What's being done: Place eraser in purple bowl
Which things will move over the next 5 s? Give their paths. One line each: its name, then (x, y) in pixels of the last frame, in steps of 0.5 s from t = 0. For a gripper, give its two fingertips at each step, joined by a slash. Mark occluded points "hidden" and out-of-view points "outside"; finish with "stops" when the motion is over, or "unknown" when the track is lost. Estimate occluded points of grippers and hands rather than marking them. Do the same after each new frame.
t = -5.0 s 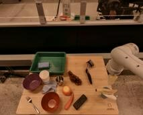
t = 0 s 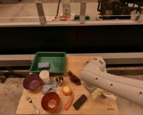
robot's right gripper: (94, 97)/(82, 81) (93, 97)/(80, 82) (92, 99)/(79, 84) (91, 99)/(78, 84) (90, 98)/(77, 84) (87, 97)/(75, 85) (86, 95)/(75, 85) (86, 95)/(75, 85) (86, 95)/(76, 86) (85, 94)/(77, 87) (83, 92)/(80, 89)

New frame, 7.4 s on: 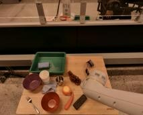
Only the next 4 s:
robot's right gripper: (91, 93)/(78, 81) (90, 95)/(77, 84) (89, 98)/(76, 88) (89, 101)/(77, 91) (87, 101)/(78, 93) (87, 101)/(78, 93) (86, 100)/(79, 94) (84, 98)/(81, 96) (84, 95)/(84, 95)

